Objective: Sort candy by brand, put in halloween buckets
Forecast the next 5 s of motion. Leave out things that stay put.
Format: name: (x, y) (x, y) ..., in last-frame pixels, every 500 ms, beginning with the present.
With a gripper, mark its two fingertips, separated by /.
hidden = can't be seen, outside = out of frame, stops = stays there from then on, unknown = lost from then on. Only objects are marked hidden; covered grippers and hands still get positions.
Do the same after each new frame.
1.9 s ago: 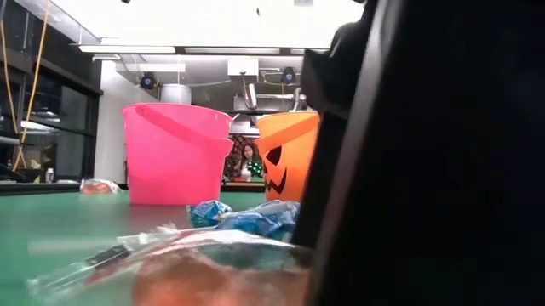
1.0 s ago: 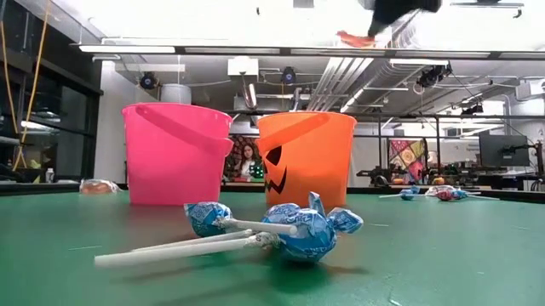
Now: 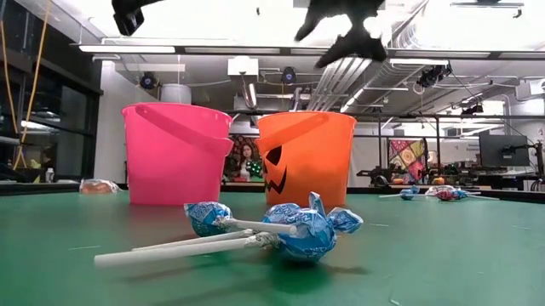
round orange gummy candy in clear wrapper: (98, 186) (98, 186) (98, 186) (99, 186) (103, 184) (198, 94) (284, 74) hidden hidden hidden hidden
robot's left gripper: outside (156, 117)/(168, 114) (114, 159)/(130, 164) (93, 177)/(108, 184) (106, 178)/(107, 179) (195, 91)/(195, 91) (283, 67)/(283, 66) (296, 89)/(306, 69) (235, 23)/(242, 3) (219, 10)/outside outside
robot's right gripper: (297, 44)/(316, 69) (365, 85)/(382, 91) (349, 86)/(361, 93) (350, 86)/(361, 94) (350, 86)/(361, 94) (350, 87)/(361, 94) (349, 86)/(361, 93) (355, 90)/(367, 97) (394, 153)/(412, 152) (422, 188)/(440, 184) (431, 193)/(440, 190)

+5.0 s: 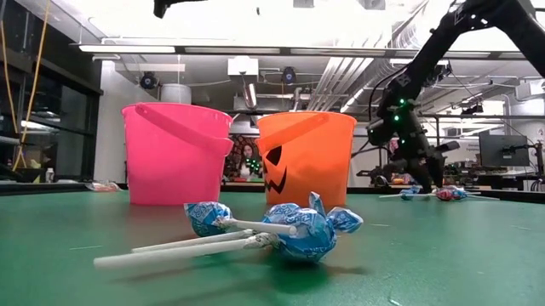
red gummy candy in clear wrapper: (437, 190) (392, 143) (347, 95) (329, 88) hidden hidden hidden hidden hidden hidden hidden
flat gummy candy in clear wrapper: (104, 186) (104, 186) (104, 186) (104, 186) (104, 186) (104, 186) (104, 186) (104, 186) (109, 178) (207, 91) (285, 91)
robot's left gripper: outside outside outside (183, 6)/outside (180, 10)/outside (158, 90)/(171, 90) (116, 161)/(126, 166) (103, 177)/(113, 181) (110, 173)/(110, 173) (206, 87)/(206, 87) (295, 69)/(295, 69)
robot's right gripper: (431, 193)/(440, 190) (427, 186)/(427, 186) (344, 99)/(344, 99) (321, 70)/(321, 70) (321, 104)/(322, 122) (313, 74)/(318, 90) (318, 80)/(322, 94) (320, 81)/(324, 95) (320, 81)/(325, 95) (340, 60)/(349, 69) (345, 57)/(355, 66)

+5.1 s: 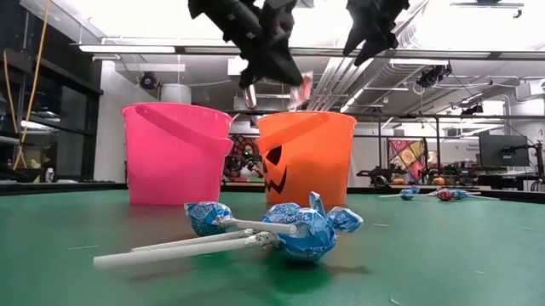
yellow-green gummy candy in clear wrapper: (446, 190) (446, 190) (446, 190) (440, 184) (430, 173) (419, 163) (383, 135) (341, 103) (316, 84) hidden hidden
robot's left gripper: (298, 83)/(299, 82) (266, 72)/(275, 55) (222, 43)/(231, 27) (208, 81)/(219, 66) (205, 86)/(215, 72) (188, 50)/(196, 35) (169, 32)/(177, 18) (173, 37)/(181, 23) (183, 15)/outside outside (163, 23)/(163, 21)
robot's right gripper: (345, 57)/(355, 66) (364, 75)/(379, 81) (419, 171)/(444, 170) (421, 192)/(448, 189) (433, 197)/(447, 194) (423, 175)/(424, 175) (338, 95)/(338, 95) (317, 56)/(317, 56) (304, 93)/(306, 98) (305, 55)/(309, 72) (373, 47)/(374, 48)

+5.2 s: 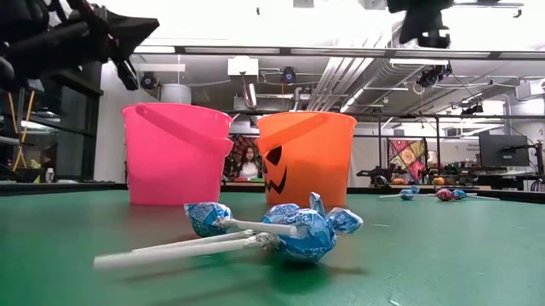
robot's left gripper: (160, 21)/(160, 20) (158, 23)/(158, 23) (158, 30)/(158, 29) (136, 9)/(136, 9) (138, 33)/(138, 33) (137, 65)/(137, 65) (136, 65)/(136, 65) (129, 59)/(129, 58) (129, 59)/(129, 59) (141, 55)/(141, 55) (146, 60)/(146, 59)
robot's right gripper: (399, 43)/(399, 43) (412, 38)/(412, 38) (436, 39)/(436, 39) (446, 50)/(446, 50) (423, 110)/(423, 110) (425, 93)/(425, 93) (425, 67)/(425, 67) (424, 72)/(424, 72) (424, 72)/(424, 72) (424, 72)/(424, 72) (419, 63)/(419, 63)

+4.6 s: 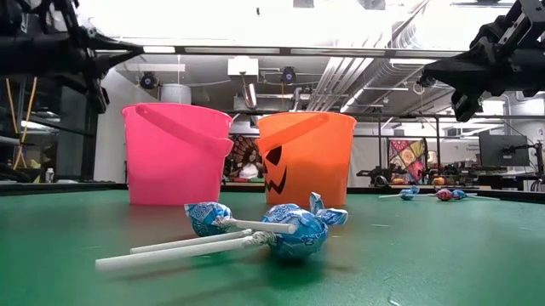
red-wrapped lollipop: (443, 195) (443, 195) (443, 195) (443, 195) (443, 195) (443, 195) (430, 174) (414, 148) (398, 122) (322, 112) (246, 102)
robot's left gripper: (144, 51)/(144, 51) (146, 59)/(146, 59) (146, 54)/(146, 54) (146, 59)/(146, 58) (146, 59)/(146, 58) (146, 59)/(146, 59) (146, 59)/(146, 59) (146, 59)/(146, 59) (146, 59)/(146, 59) (147, 64)/(147, 63) (147, 66)/(147, 61)
robot's right gripper: (424, 72)/(424, 72) (419, 63)/(419, 63) (419, 63)/(419, 63) (408, 0)/(408, 0) (414, 134)/(418, 135) (424, 169)/(435, 171) (451, 194)/(451, 192) (457, 206)/(456, 205) (399, 127)/(400, 128) (257, 58)/(258, 63) (190, 101)/(196, 109)

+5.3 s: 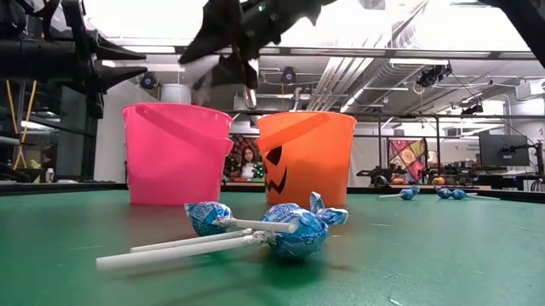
robot's left gripper: (147, 68)/(147, 58) (148, 61)/(149, 47) (157, 128)/(163, 124) (155, 169)/(155, 169) (152, 189)/(151, 191) (147, 189)/(147, 189) (168, 153)/(168, 153) (163, 43)/(163, 43) (178, 104)/(178, 104) (162, 92)/(167, 84) outside
robot's right gripper: (182, 68)/(196, 90) (207, 21)/(216, 50) outside/(291, 19) outside/(323, 12) outside/(326, 13) outside/(327, 14) outside/(328, 15) (355, 25)/(362, 32) (343, 26)/(349, 33) (349, 6)/(351, 25) outside

